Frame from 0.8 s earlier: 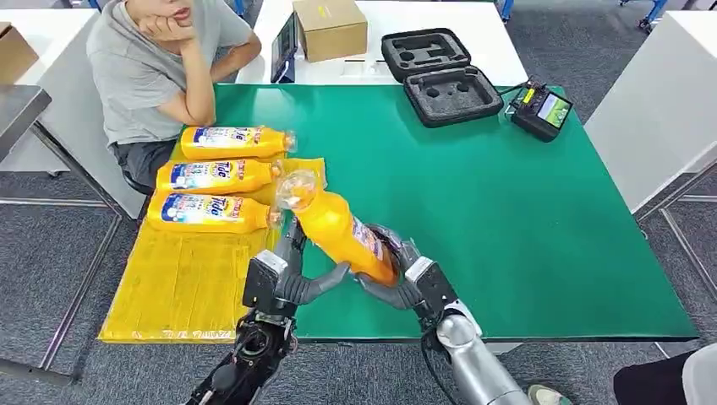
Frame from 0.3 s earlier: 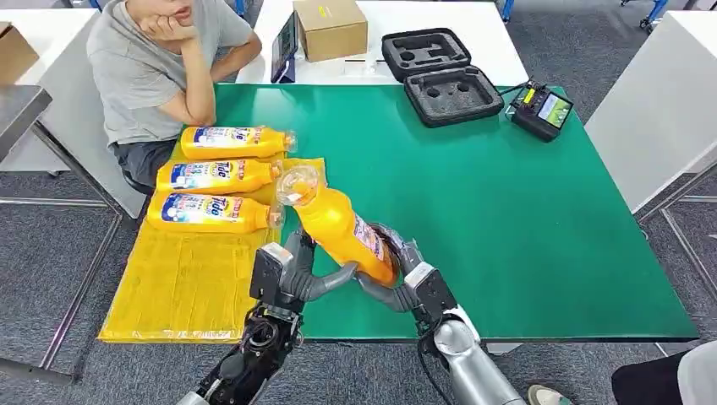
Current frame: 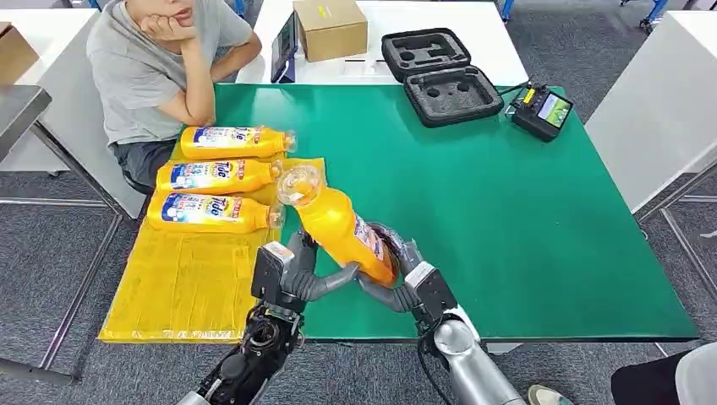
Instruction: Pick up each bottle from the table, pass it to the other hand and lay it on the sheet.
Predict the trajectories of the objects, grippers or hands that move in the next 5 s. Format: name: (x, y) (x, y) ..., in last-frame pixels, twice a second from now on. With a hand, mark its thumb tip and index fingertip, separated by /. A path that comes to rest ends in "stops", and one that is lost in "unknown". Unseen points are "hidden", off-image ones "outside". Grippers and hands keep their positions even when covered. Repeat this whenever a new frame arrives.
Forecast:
orange Tide detergent bottle: (339, 229) (333, 237) (327, 245) (331, 243) (336, 241) (321, 233) (295, 225) (277, 235) (256, 253) (224, 263) (209, 270)
left robot hand: (358, 265)/(311, 224) (357, 274)/(312, 230) (355, 282)/(313, 236) (354, 271)/(313, 234) (357, 270)/(315, 233) (345, 262)/(299, 226) (317, 250)/(271, 214) (288, 259)/(255, 214) (258, 278)/(244, 230) (232, 285)/(235, 240) (220, 290)/(234, 248)
right robot hand: (358, 274)/(362, 223) (354, 285)/(356, 231) (349, 297)/(351, 239) (345, 295)/(351, 238) (340, 300)/(353, 238) (335, 312)/(348, 241) (333, 324)/(341, 244) (333, 328)/(344, 249) (333, 329)/(346, 251) (332, 324)/(343, 247) (330, 320)/(340, 244)

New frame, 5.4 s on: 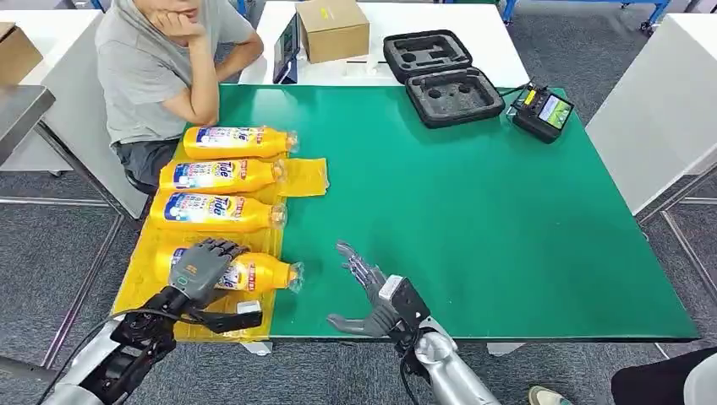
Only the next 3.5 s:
orange Tide detergent bottle: (225, 270) (233, 259) (235, 254) stops
left robot hand: (232, 290)/(249, 248) (237, 283)/(255, 232) (237, 281)/(254, 227) (240, 282)/(254, 227) (248, 298)/(253, 230) (254, 301)/(243, 227) (262, 298)/(234, 221) (315, 297)/(301, 235)
right robot hand: (328, 319)/(338, 243) (327, 317)/(338, 242) (328, 315)/(339, 241) (333, 316)/(342, 241) (338, 317)/(350, 244) (341, 318)/(357, 243) (342, 318)/(366, 241) (356, 331)/(393, 247)
human hand on the left: (151, 18)/(151, 18) (154, 19)/(154, 19) (156, 20)/(157, 21) (150, 22)/(151, 23) (146, 20)/(147, 20) (188, 30)/(192, 32) (257, 49)/(268, 55) (267, 53)/(278, 59)

